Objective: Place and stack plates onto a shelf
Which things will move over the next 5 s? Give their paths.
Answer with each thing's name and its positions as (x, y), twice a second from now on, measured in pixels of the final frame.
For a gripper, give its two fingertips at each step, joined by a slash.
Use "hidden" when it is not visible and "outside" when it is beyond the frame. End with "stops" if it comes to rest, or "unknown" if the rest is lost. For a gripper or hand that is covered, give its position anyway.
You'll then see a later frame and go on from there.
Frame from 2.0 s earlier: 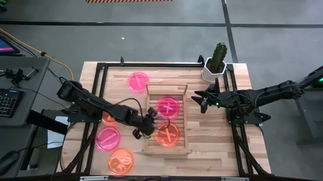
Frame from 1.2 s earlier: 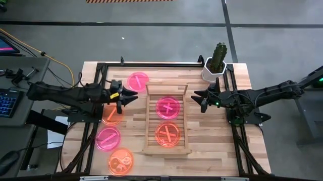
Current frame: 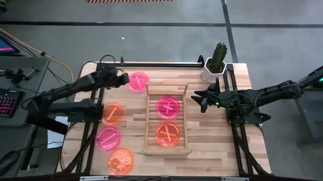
translucent pink plate: (138, 82) (138, 82) (138, 82) (140, 78) (145, 84) (152, 97) (159, 111) (165, 111) (168, 106) stops
robot's left gripper: (126, 82)/(129, 81) (126, 86)/(129, 84) (127, 86)/(130, 85) (130, 81)/(130, 81) (126, 67)/(126, 67) (128, 68)/(128, 68) (148, 105)/(148, 105) (154, 108)/(154, 108) (157, 105)/(157, 105) (157, 105)/(159, 105) (154, 106)/(158, 107)

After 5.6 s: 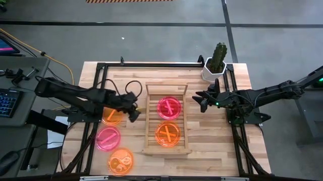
translucent orange plate: (112, 114) (112, 114) (112, 114) (112, 114) (112, 114) (113, 113) (119, 104) (145, 112) (161, 122) (167, 130) (167, 133)
robot's left gripper: (139, 109)/(141, 112) (125, 106)/(128, 109) (124, 100)/(129, 101) (120, 108)/(125, 108) (121, 109)/(126, 109) (124, 107)/(125, 107) (130, 102)/(131, 103) (142, 114)/(142, 114) (152, 127)/(152, 127) (158, 135)/(158, 135) (157, 137)/(157, 137)

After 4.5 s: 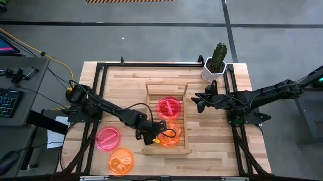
translucent pink plate: (108, 138) (108, 138) (108, 138) (108, 138) (108, 138) (108, 138) (108, 138) (108, 140) (112, 140) (121, 131) (139, 115)
translucent orange plate: (121, 161) (121, 161) (121, 161) (121, 161) (121, 161) (121, 161) (121, 161) (122, 164) (125, 166) stops
robot's left gripper: (158, 135)/(158, 135) (157, 137)/(157, 137) (160, 139)/(158, 141) (152, 124)/(148, 129) (147, 108)/(148, 113) (134, 115)/(134, 120) (121, 128)/(118, 132) (119, 131)/(116, 134) (118, 132)/(118, 132) (121, 120)/(121, 120) (129, 104)/(129, 104)

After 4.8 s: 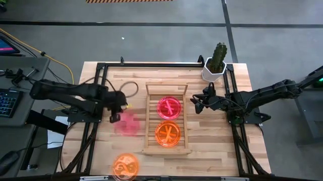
translucent pink plate: (127, 124) (152, 105) (166, 107) (167, 106) (168, 107) stops
robot's left gripper: (122, 112)/(122, 112) (141, 102)/(141, 102) (156, 110)/(156, 110) (156, 109)/(156, 109) (155, 108)/(157, 107) (155, 99)/(158, 100) (142, 93)/(142, 98) (138, 92)/(138, 97) (133, 129)/(131, 134) (122, 154)/(119, 159) (127, 152)/(124, 157)
robot's right gripper: (191, 99)/(195, 96) (191, 99)/(195, 96) (191, 99)/(195, 96) (191, 99)/(195, 96) (191, 99)/(195, 96) (191, 99)/(195, 96) (185, 100)/(187, 97) (185, 98)/(186, 93) stops

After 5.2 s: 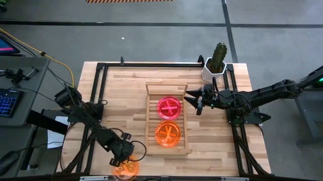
translucent orange plate: (125, 167) (124, 166) (121, 157) (128, 134) (147, 123) (166, 131) (168, 132) stops
robot's left gripper: (128, 151)/(126, 156) (127, 152)/(126, 155) (124, 145)/(124, 145) (120, 121)/(120, 121) (138, 108)/(138, 108) (161, 118)/(161, 118) (161, 121)/(161, 121) (161, 120)/(161, 121) (160, 115)/(162, 118) (152, 90)/(154, 95) (138, 88)/(138, 89)

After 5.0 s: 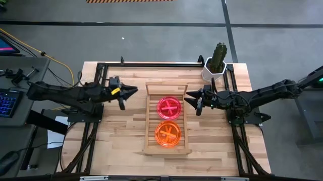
robot's left gripper: (138, 88)/(138, 89) (131, 92)/(131, 92) (127, 94)/(127, 94) (126, 93)/(126, 93) (126, 93)/(126, 93) (124, 92)/(124, 92) (126, 95)/(126, 95) stops
robot's right gripper: (185, 98)/(187, 94) (185, 98)/(187, 94) (185, 98)/(187, 93) (194, 97)/(196, 92) (202, 104)/(202, 103) (203, 106)/(203, 106) (203, 109)/(203, 109) (202, 109)/(202, 109) (202, 108)/(202, 108) (204, 102)/(204, 102) (203, 103)/(203, 103)

